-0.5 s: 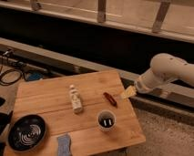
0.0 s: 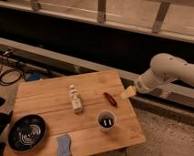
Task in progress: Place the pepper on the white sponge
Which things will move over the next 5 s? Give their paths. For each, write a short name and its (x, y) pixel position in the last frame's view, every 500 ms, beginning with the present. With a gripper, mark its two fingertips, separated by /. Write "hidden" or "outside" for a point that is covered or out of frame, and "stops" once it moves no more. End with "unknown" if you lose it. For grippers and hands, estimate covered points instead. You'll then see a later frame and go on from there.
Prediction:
robot's right gripper: (122, 97)/(138, 90) (122, 97)/(138, 90) (122, 97)/(138, 90) (118, 97)/(134, 89) (115, 97)/(131, 88) (109, 96)/(125, 87) (105, 98)/(120, 88) (100, 101)/(116, 91) (93, 101)/(109, 91) (93, 100)/(109, 90) (108, 98)/(123, 91)

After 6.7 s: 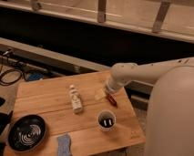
dark red pepper: (110, 100) (110, 100) (110, 100) (110, 100) (110, 100) (110, 100) (109, 100) (105, 102) (102, 104) (98, 106) (95, 108)
robot's right gripper: (97, 99)/(112, 91) (101, 99)/(116, 91) (105, 99)/(119, 93) (102, 100)/(116, 93) (102, 99)/(115, 92) (105, 99)/(118, 92) (104, 101)/(117, 94) (104, 104)/(116, 97) (106, 102)/(115, 97) (107, 102)/(112, 98) (105, 100)/(107, 98)

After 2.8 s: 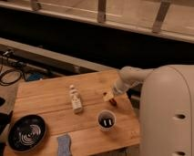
dark red pepper: (110, 100) (107, 102) (103, 104) (100, 106) (96, 108) (93, 110) (89, 112) (86, 114) (82, 116) (78, 118) (75, 120)
robot's right gripper: (104, 100)/(117, 93) (103, 103)/(115, 96) (105, 103)/(115, 97) (106, 103)/(114, 98) (106, 101)/(109, 99) (102, 100)/(104, 99) (96, 103)/(101, 98) (93, 104)/(95, 101) (87, 112)/(89, 109) (82, 115)/(84, 112) (75, 121)/(77, 117)

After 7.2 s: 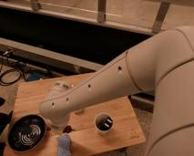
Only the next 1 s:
dark red pepper: (59, 128) (57, 133) (54, 147)
robot's right gripper: (59, 134)/(62, 124) (53, 146)/(61, 123) (52, 152)/(62, 128)

